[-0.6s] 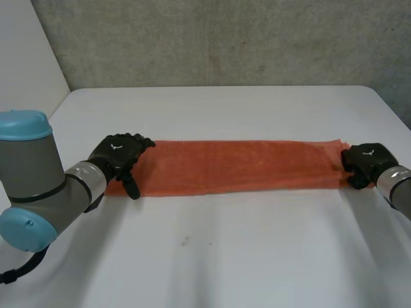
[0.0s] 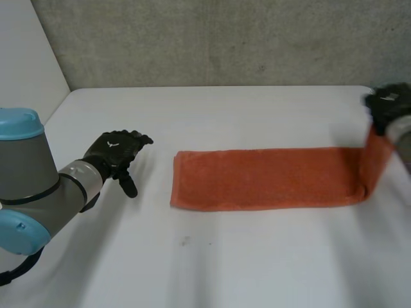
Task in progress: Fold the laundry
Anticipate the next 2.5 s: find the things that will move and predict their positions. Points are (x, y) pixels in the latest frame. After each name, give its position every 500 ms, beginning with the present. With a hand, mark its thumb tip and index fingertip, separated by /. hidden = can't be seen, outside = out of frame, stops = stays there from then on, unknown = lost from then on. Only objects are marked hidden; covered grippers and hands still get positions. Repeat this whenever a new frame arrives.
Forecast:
orange towel: (279, 177) (235, 177) (235, 177) (224, 175) (214, 173) (205, 172)
left robot hand: (133, 195)/(152, 142) (141, 191)/(162, 136) (217, 191)/(241, 137) (188, 187)/(207, 132) (159, 184)/(173, 127) (136, 182)/(145, 123)
right robot hand: (376, 121)/(367, 103) (234, 176)/(208, 141) (293, 218)/(275, 168) (248, 213)/(233, 178) (202, 209)/(190, 189) (166, 205)/(156, 197)

